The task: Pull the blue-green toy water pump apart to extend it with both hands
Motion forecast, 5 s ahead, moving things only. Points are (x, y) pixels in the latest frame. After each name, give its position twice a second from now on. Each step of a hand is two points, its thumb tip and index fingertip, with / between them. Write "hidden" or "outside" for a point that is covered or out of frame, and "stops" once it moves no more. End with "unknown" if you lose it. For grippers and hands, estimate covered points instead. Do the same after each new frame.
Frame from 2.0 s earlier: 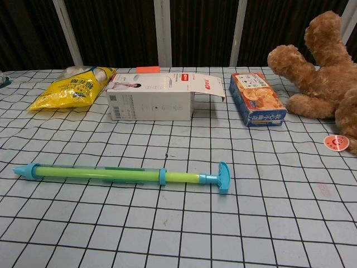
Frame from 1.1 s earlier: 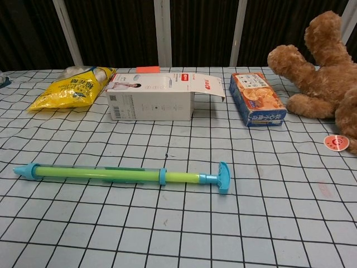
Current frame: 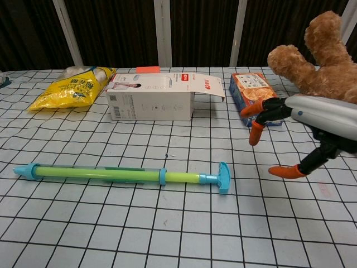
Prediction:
blue-green toy water pump: (123, 175) (123, 175) (123, 175) (123, 175) (123, 175) (123, 174) (126, 176) (150, 164) (175, 154) (187, 150) (190, 150)
left robot hand: outside outside outside outside outside outside outside outside (0, 148)/(7, 103) (13, 147)/(38, 107) (67, 152)/(83, 129)
right robot hand: (269, 170)/(253, 145) (222, 180)/(210, 157) (202, 183)/(195, 164) (204, 186)/(200, 169) (206, 189)/(203, 173) (206, 190)/(204, 175) (206, 191)/(209, 179) (230, 171)/(232, 160) (252, 161)/(255, 150) (263, 157)/(267, 146) (266, 157)/(269, 145)

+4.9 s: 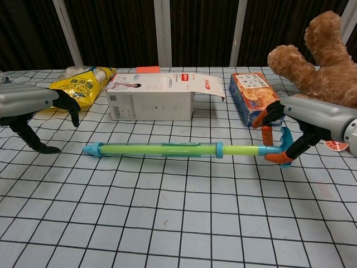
blue-green toy water pump: (189, 150) (191, 149) (192, 149) (192, 150) (191, 148) (188, 146) (181, 143) (180, 136) (180, 133) (182, 132) (186, 130)
left robot hand: (60, 151)/(76, 126) (96, 158)/(109, 140) (106, 159)/(113, 146) (104, 160)/(109, 147) (102, 159)/(106, 147) (92, 158)/(95, 146) (67, 156)/(71, 145) (48, 147)/(53, 137) (40, 143)/(45, 132) (38, 146)/(43, 135) (36, 145)/(41, 135)
right robot hand: (265, 157)/(269, 146) (268, 156)/(271, 145) (269, 154)/(272, 143) (269, 154)/(272, 143) (271, 152)/(274, 141) (277, 148)/(280, 136) (290, 146)/(294, 135) (308, 140)/(311, 128) (321, 139)/(325, 128) (328, 136)/(332, 125) (337, 132)/(340, 120)

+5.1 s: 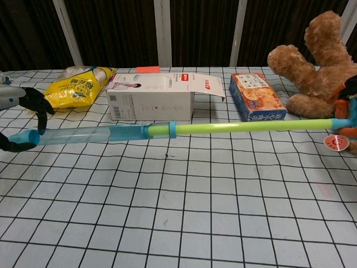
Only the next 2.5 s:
blue-green toy water pump: (186, 129) (190, 128) (194, 137) (197, 153) (195, 159) (195, 159)
left robot hand: (36, 145)/(41, 135) (34, 146)/(39, 135) (32, 153)/(43, 135) (23, 163)/(47, 129) (17, 165)/(45, 125) outside
right robot hand: (339, 132)/(341, 119) (346, 130)/(350, 117) (348, 134)/(351, 113) (356, 140)/(348, 107) outside outside

